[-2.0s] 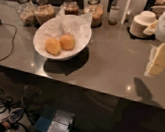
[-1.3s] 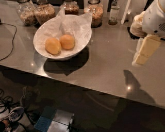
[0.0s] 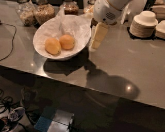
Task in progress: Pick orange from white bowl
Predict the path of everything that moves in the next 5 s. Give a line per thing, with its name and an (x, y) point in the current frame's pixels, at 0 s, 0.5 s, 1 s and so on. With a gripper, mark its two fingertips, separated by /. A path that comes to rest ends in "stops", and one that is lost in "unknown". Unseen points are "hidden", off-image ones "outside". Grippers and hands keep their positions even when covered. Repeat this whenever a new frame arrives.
robot gripper: (91, 50)/(85, 15) (89, 49)/(83, 14) (81, 40)/(73, 7) (72, 33)/(63, 1) (67, 34)/(59, 4) (68, 38)/(61, 9) (69, 38)/(61, 10) (69, 35)/(58, 2) (71, 36)/(60, 4) (73, 40)/(62, 10) (74, 44)/(64, 19)

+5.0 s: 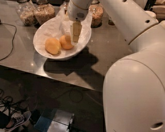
robot gripper: (74, 44)/(64, 19) (71, 46)/(62, 22) (69, 47)/(59, 25) (70, 47)/(63, 30) (71, 46)/(66, 34) (71, 47)/(64, 31) (72, 49)/(61, 28) (72, 50)/(63, 32) (72, 50)/(64, 35) (71, 51)/(65, 36) (71, 52)/(65, 36)

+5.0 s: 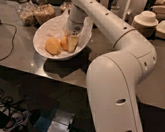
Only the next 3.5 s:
orange: (68, 43) (68, 40) (66, 31) (64, 24) (60, 26) (55, 29) (52, 29) (41, 24)
robot gripper: (71, 52)/(65, 36) (70, 48)/(65, 32) (67, 40)/(64, 23) (63, 35)/(61, 14) (59, 39)/(56, 15) (55, 43)/(52, 16) (51, 44)/(47, 16) (39, 42)/(34, 8)

